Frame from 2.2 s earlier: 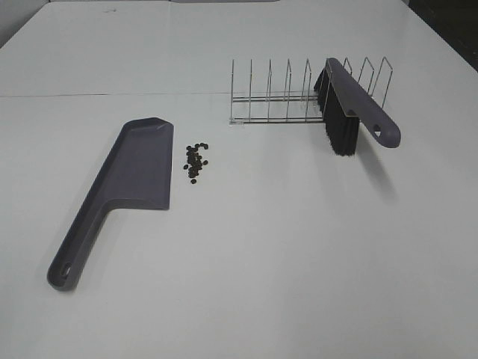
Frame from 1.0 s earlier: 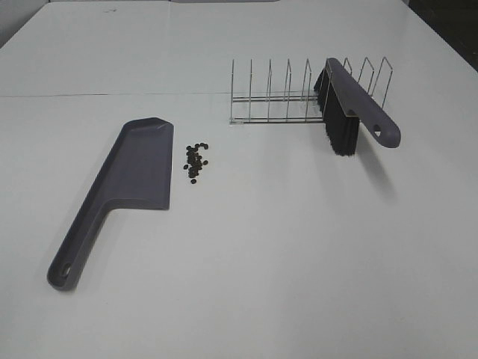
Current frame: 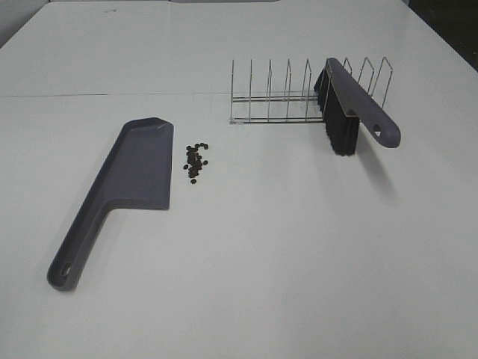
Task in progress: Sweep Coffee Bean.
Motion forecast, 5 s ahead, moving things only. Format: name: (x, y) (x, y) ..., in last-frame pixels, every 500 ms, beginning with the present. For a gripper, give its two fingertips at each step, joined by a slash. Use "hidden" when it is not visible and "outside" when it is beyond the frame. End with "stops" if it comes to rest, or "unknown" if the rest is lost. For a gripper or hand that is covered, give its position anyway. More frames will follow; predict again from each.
left gripper: outside outside outside outside outside outside outside (0, 146)/(31, 144) (26, 190)/(68, 186) (48, 218)/(92, 215) (59, 221)/(96, 221)

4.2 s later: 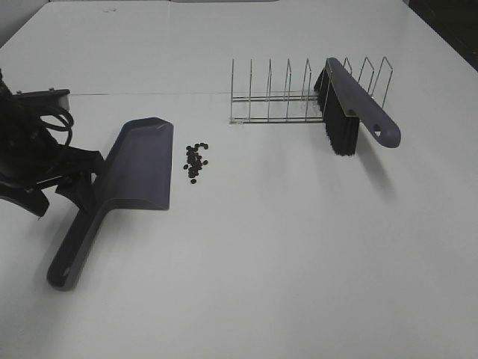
gray dustpan: (121, 189) (121, 189) (121, 189) (121, 189) (117, 184) (107, 157) stops
left gripper: (41, 216)/(90, 212) (53, 219)/(94, 218) (64, 223)/(97, 223) (75, 226)/(100, 229) (73, 222)/(100, 224) (60, 198)/(88, 200) (57, 201)/(86, 203) stops

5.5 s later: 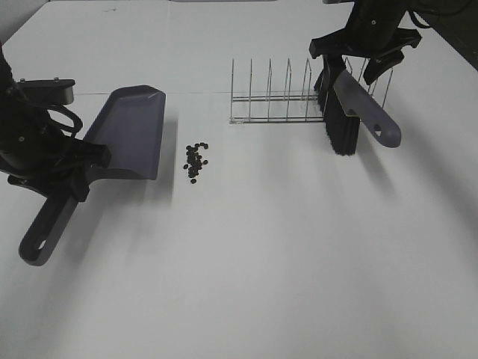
gray dustpan: (104, 160) (103, 162) (103, 162) (103, 163) (102, 163) (102, 163) (102, 163) (101, 163) (98, 165) (86, 173) (75, 181)
gray brush with black bristles: (351, 108) (350, 107) (347, 106) (347, 99) (355, 77) (363, 48) (362, 31) (366, 20) (371, 20) (374, 46) (378, 71)
left gripper: (55, 199)/(83, 202) (54, 200)/(82, 203) (53, 200)/(81, 203) (53, 201)/(81, 204) (52, 201)/(81, 204) (52, 201)/(81, 204) (52, 201)/(80, 204) (51, 201)/(80, 204) (47, 202)/(76, 205) (35, 206)/(63, 210) (22, 211)/(51, 215)
right gripper: (329, 87)/(368, 84) (328, 97)/(359, 94) (333, 103)/(356, 100) (336, 94)/(356, 92) (341, 62)/(358, 57) (349, 28)/(365, 22) (352, 10)/(369, 3) outside outside outside outside

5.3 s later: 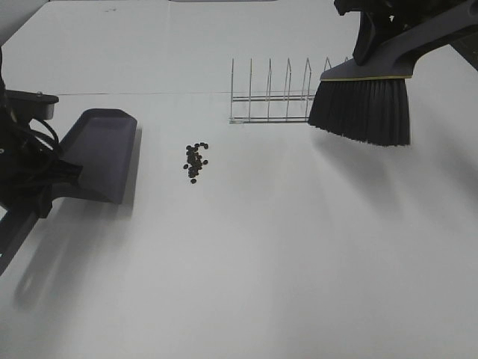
gray dustpan: (69, 185) (83, 193) (97, 201) (111, 208) stops
gray brush with black bristles: (379, 85) (358, 106) (336, 128) (312, 149) (258, 167) (202, 178) (195, 152) (238, 112) (323, 49) (393, 47) (400, 108)
pile of coffee beans: (195, 161) (195, 161) (195, 161) (195, 161) (192, 163) (166, 168) (123, 181) (118, 186) stops
left gripper: (15, 213)/(44, 218) (31, 225)/(60, 229) (47, 237)/(75, 241) (62, 248)/(90, 252) stops
right gripper: (358, 64)/(376, 55) (334, 86)/(351, 78) (310, 107)/(327, 100) (283, 128)/(301, 122) (227, 148)/(247, 140) (171, 159)/(191, 151) (163, 132)/(183, 123) (204, 90)/(224, 81) (291, 22)/(311, 13) (372, 23)/(392, 15) (376, 85)/(397, 77)

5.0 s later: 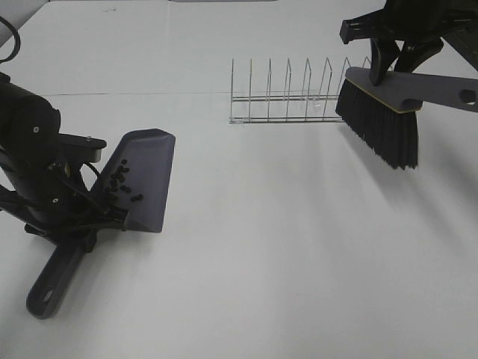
gray brush with black bristles: (400, 108) (387, 115) (378, 115) (372, 106) (363, 107) (361, 99) (362, 93) (365, 88) (363, 98) (361, 111) (348, 115)
right gripper: (376, 85)/(397, 77) (363, 94)/(383, 86) (356, 93)/(376, 87) (354, 86)/(373, 80) (346, 89)/(364, 83) (345, 81)/(363, 75) (347, 74)/(366, 68) (349, 68)/(368, 62) (347, 74)/(366, 70) (343, 84)/(363, 82) (341, 68)/(389, 63)

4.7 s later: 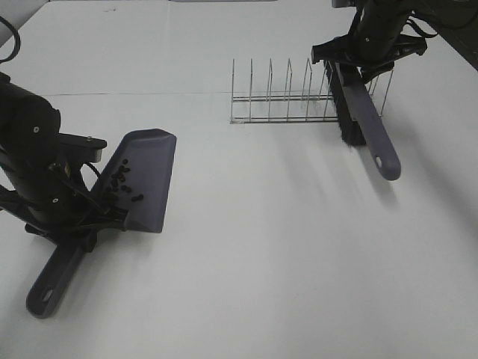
gray dustpan: (111, 208) (111, 208) (111, 208) (118, 178) (140, 158) (157, 181) (163, 189) stops
gray brush with black bristles: (361, 111) (343, 117) (347, 116) stops
pile of coffee beans: (118, 186) (118, 186) (118, 186) (121, 157) (141, 142) (158, 167) (164, 175) stops
left gripper: (62, 248)/(90, 252) (62, 248)/(90, 252) (62, 248)/(90, 252) (71, 220)/(100, 223) (94, 202)/(128, 203) (108, 219)/(153, 220) (66, 186)/(124, 194) outside outside outside outside
right gripper: (344, 85)/(364, 83) (343, 60)/(403, 52) (382, 37)/(450, 21) (391, 73)/(459, 65) (418, 122)/(476, 118) (449, 161)/(477, 157) outside outside outside outside outside

